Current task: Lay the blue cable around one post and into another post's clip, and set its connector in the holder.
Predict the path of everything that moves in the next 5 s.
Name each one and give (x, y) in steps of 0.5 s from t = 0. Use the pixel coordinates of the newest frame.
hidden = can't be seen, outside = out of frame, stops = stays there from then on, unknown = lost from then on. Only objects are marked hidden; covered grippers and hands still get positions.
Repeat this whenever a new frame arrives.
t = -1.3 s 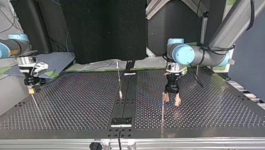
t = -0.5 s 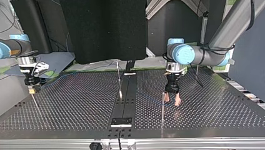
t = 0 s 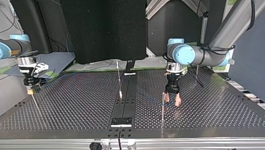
robot's left gripper: (171, 98) (171, 98) (171, 98) (172, 97) (175, 97) (174, 95) (175, 90) (169, 85) (173, 90) (174, 88) (177, 87)

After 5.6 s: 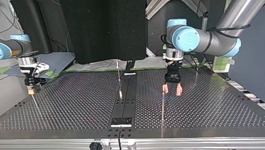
robot's left gripper: (172, 88) (168, 85) (172, 81) (181, 82) (184, 81) (184, 79) (181, 78) (179, 77) stops

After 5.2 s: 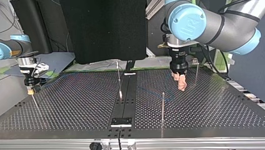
robot's left gripper: (179, 78) (179, 77) (179, 77) (180, 78) (180, 78) (170, 71) (162, 65) (160, 58) (160, 51) (162, 44) (161, 47)

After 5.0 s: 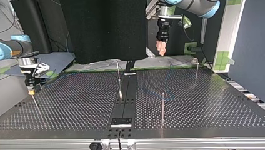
robot's left gripper: (161, 47) (161, 51) (161, 54) (161, 54) (162, 54) (162, 54) (163, 54) stops
robot's right gripper: (35, 90) (34, 90) (35, 89) (35, 89) (35, 90) (36, 90) (37, 90) (37, 90) (38, 90) (40, 90) (41, 90)

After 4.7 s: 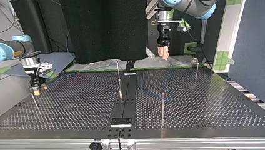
robot's left gripper: (163, 52) (163, 52) (163, 52) (164, 52) (164, 52) (164, 52) (164, 52) (162, 50) (163, 44) (162, 42) (162, 42)
robot's right gripper: (40, 90) (42, 90) (46, 88) (46, 86) (46, 86) (47, 84) (50, 82) (60, 79) (78, 69) (91, 60) (103, 55)

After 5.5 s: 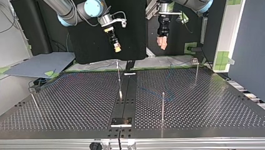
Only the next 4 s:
robot's right gripper: (117, 48) (124, 43) (121, 45) stops

